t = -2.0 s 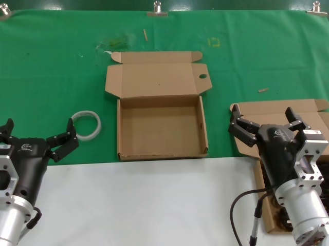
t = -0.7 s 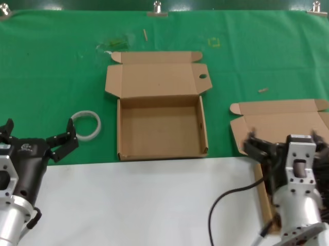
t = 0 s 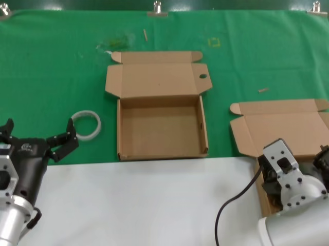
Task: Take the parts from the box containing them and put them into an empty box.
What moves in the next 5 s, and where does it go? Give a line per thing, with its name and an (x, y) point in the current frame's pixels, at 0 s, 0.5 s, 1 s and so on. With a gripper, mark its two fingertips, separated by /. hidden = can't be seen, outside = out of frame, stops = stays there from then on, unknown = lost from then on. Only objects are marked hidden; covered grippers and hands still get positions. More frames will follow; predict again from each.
bundled black power cord: (304, 178) (304, 178) (304, 178) (304, 178) (304, 178) (305, 177) (308, 168) (300, 138) (234, 102) (185, 92) (148, 99)
robot's right gripper: (274, 173)/(321, 148) (291, 195)/(328, 158) (311, 201)/outside (310, 194)/outside (307, 190)/outside (310, 184)/outside (317, 179)/(325, 170) (313, 146)/(319, 140) (239, 101)/(243, 94) (175, 91)/(179, 84) (134, 103)/(139, 96)

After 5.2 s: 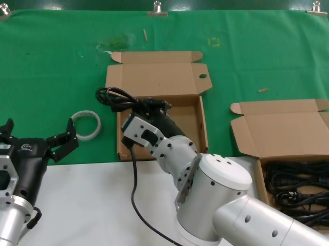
bundled black power cord: (134, 101) (149, 107) (159, 111) (157, 115) stops
robot's right gripper: (136, 110)/(141, 103) (151, 116)/(156, 109) (155, 117)/(161, 109) (152, 122)/(165, 105) (148, 128)/(174, 97) (154, 116)/(194, 88) (171, 104)/(219, 84) (196, 98)/(247, 87) (224, 101)/(277, 96) (245, 107)/(297, 107) (245, 108)/(297, 107)

